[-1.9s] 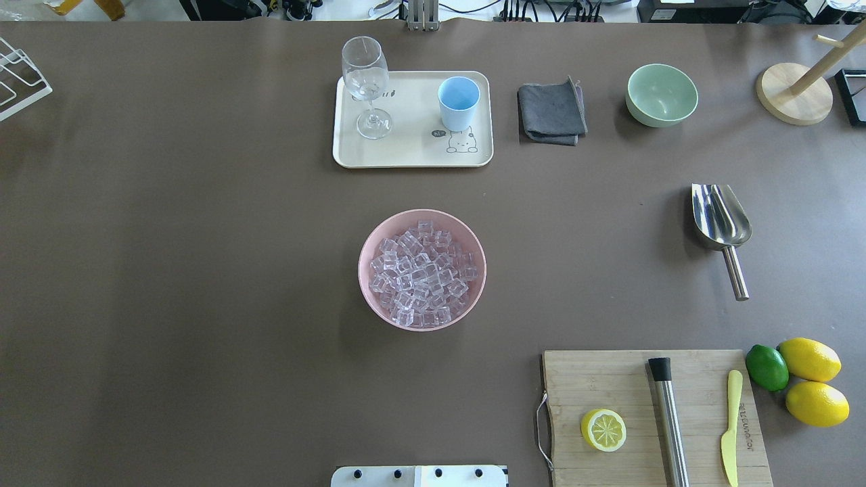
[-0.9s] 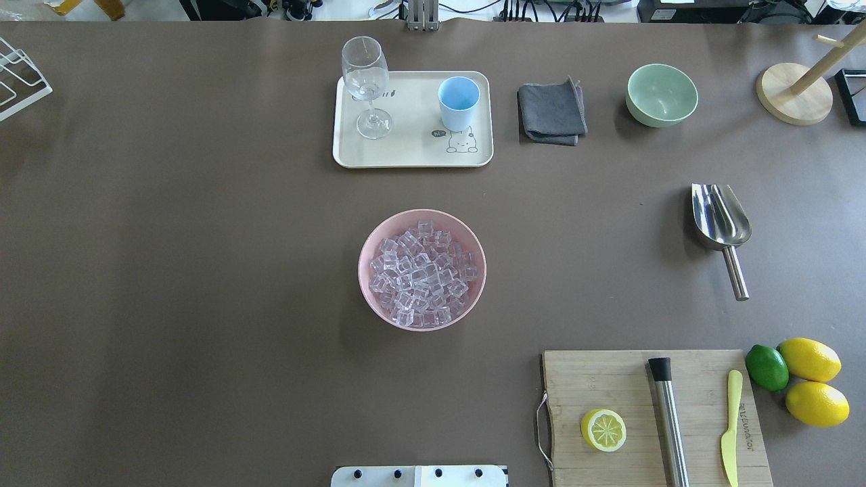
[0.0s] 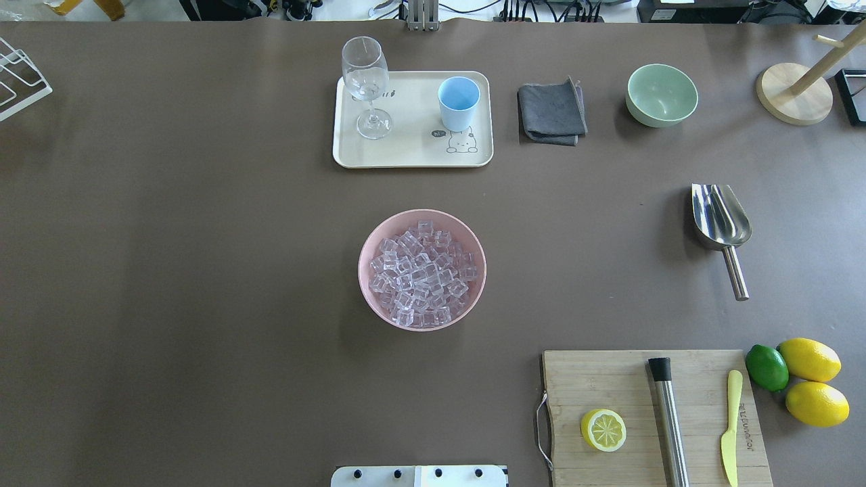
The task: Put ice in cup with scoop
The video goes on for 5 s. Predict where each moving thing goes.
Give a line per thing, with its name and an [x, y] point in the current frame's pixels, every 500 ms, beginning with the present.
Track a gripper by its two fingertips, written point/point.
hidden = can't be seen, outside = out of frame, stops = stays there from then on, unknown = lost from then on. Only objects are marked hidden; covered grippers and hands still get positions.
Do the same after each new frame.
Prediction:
metal scoop: [724, 230] [724, 230] [724, 230] [724, 230] [724, 230] [723, 230] [721, 228] [711, 213] [686, 192] [652, 176] [626, 189]
robot's left gripper: outside outside [16, 202]/[57, 220] [120, 217]/[155, 242] [213, 245]/[239, 281] [262, 259]/[281, 302] [288, 243]/[303, 288] [306, 244]/[315, 291] [325, 245]/[324, 297] [334, 248]/[333, 298] [351, 246]/[351, 295]
robot's right gripper: outside [854, 218]/outside [801, 230]/[853, 234] [747, 247]/[797, 253] [722, 269]/[771, 272] [706, 276]/[752, 278] [719, 282]/[732, 282] [711, 274]/[723, 274] [697, 254]/[708, 251] [700, 227]/[706, 216] [697, 208]/[697, 194]

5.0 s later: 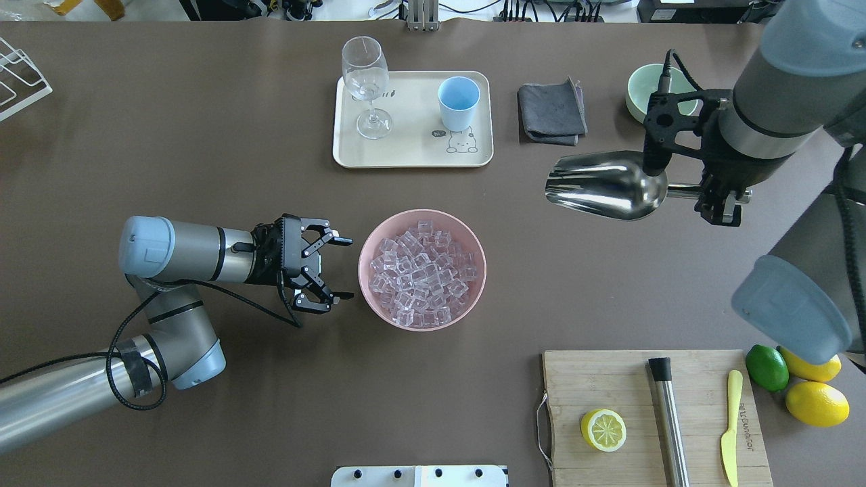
metal scoop: [629, 188] [572, 204] [548, 232] [528, 252] [508, 254] [490, 257] [467, 258] [451, 260] [441, 263] stops
pink bowl of ice: [422, 269] [422, 269] [422, 269] [423, 269] [424, 269] [425, 269] [424, 269] [424, 268] [424, 266] [424, 251] [424, 245]
clear ice cubes: [422, 273] [422, 273] [422, 273] [422, 273] [420, 272] hidden hidden hidden [402, 265] [397, 254] [395, 248]
robot's left gripper: [350, 246]/[350, 295] [365, 258]/[365, 306] [368, 267]/[367, 315] stops
robot's right gripper: [699, 209]/[700, 195] [645, 205]/[643, 191] [610, 240]/[607, 227] [593, 253]/[591, 240] [571, 254]/[570, 241] [558, 263]/[557, 250] [534, 261]/[534, 248] [509, 266]/[511, 254] [510, 271]/[511, 259] [499, 272]/[501, 259] [495, 273]/[499, 261]

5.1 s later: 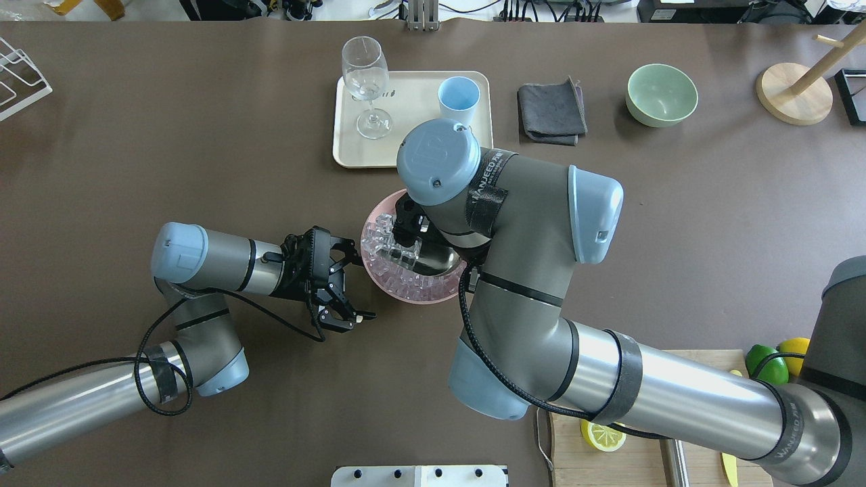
metal scoop: [437, 257] [440, 255] [445, 250] [452, 238] [456, 216] [481, 200] [518, 184] [521, 157] [517, 127] [512, 109] [507, 109]
clear ice cubes: [395, 248] [396, 243] [406, 237] [422, 229] [444, 216] [473, 203] [507, 186] hidden hidden hidden hidden
robot's left gripper: [372, 268]/[371, 316] [371, 268]/[370, 316] [371, 269]/[369, 316] [369, 267]/[368, 314] [361, 256]/[358, 303] [349, 241]/[346, 287] [336, 227]/[333, 273] [320, 210]/[317, 254] [311, 202]/[310, 246] [301, 188]/[303, 232] [284, 169]/[294, 211]
robot's right gripper: [495, 274]/[499, 262] [497, 282]/[501, 270] [505, 285]/[510, 273] [507, 285]/[514, 273] [500, 271]/[508, 261] [522, 267]/[531, 257] [554, 247]/[564, 239] [551, 208]/[560, 201] [536, 163]/[545, 156] [527, 151]/[537, 145] [522, 146]/[532, 141]

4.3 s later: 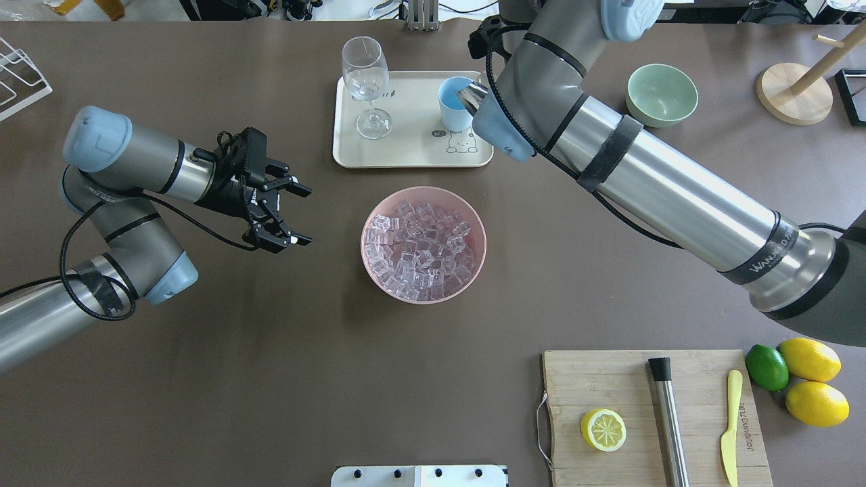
metal scoop: [514, 110] [509, 109] [503, 109] [498, 108] [504, 103] [544, 94] [631, 107] [717, 154] [731, 196] [725, 222] [725, 239]
robot's left gripper: [309, 197]/[308, 242] [292, 173]/[298, 216] [275, 170]/[287, 212] [268, 172]/[282, 212] [262, 172]/[278, 211] [219, 149]/[241, 183] [119, 158]/[149, 186] outside/[19, 186] outside outside outside
robot's right gripper: [531, 155]/[541, 149] [522, 148]/[532, 142] [527, 148]/[537, 142] [526, 137]/[537, 131] [523, 131]/[535, 125] [564, 116]/[575, 110] [665, 143]/[678, 136] [749, 214]/[763, 210] [744, 250]/[757, 249] [727, 279]/[739, 279] [731, 295]/[743, 295]

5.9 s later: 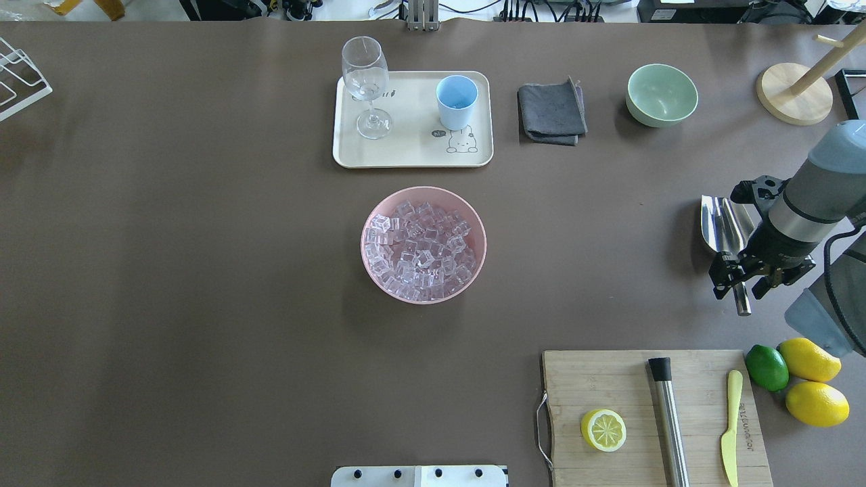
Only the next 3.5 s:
robot's right gripper: [720, 297]/[745, 297] [722, 252]/[773, 253] [852, 177]/outside outside outside outside stops

